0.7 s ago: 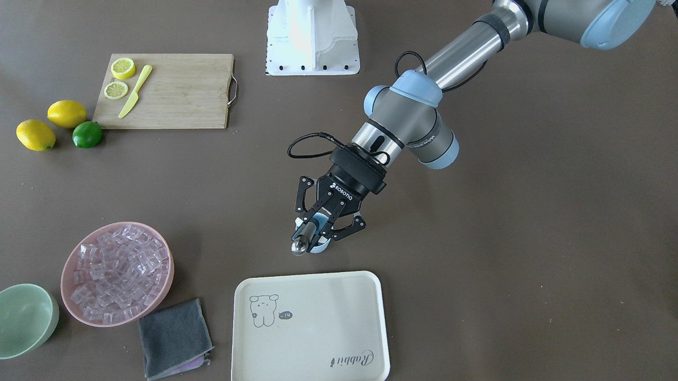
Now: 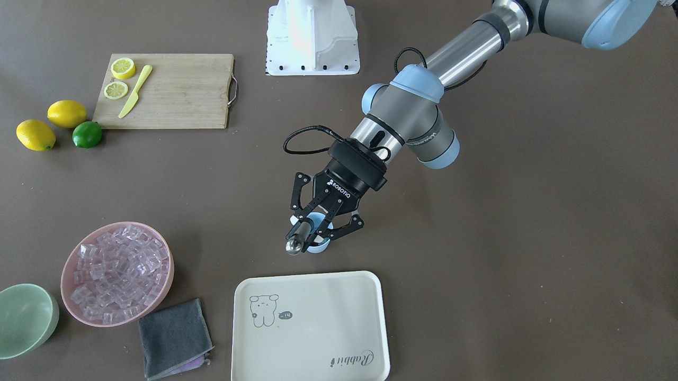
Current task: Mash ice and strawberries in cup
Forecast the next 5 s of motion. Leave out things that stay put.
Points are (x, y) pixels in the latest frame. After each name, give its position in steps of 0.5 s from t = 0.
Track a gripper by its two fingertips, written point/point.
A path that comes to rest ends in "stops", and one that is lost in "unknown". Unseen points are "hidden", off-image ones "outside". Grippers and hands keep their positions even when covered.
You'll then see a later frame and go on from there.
steel muddler with black tip: (301, 237) (304, 238) (307, 239) (310, 240) (355, 250) (400, 259) (459, 264) (562, 253) (641, 241) (662, 227) (657, 215)
robot's left gripper: (301, 249)/(289, 240) (304, 247)/(291, 236) (311, 252)/(299, 242) (313, 254)/(301, 245) (306, 250)/(294, 240) (343, 256)/(329, 244) (484, 294)/(468, 283) (581, 288)/(567, 280) (665, 265)/(653, 262) outside/(675, 252) (671, 240)/(657, 239)

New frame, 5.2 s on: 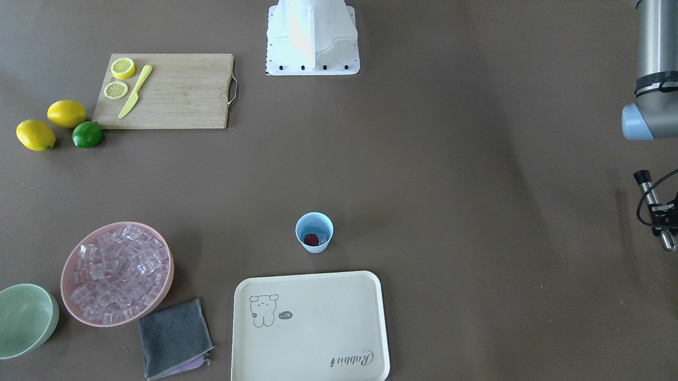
steel muddler with black tip: (655, 211) (649, 201) (642, 201) stops
robot's left gripper: (670, 234)/(657, 233) (664, 223)/(651, 222) (658, 223)/(639, 221) outside/(636, 224) outside/(673, 237) outside outside outside outside stops

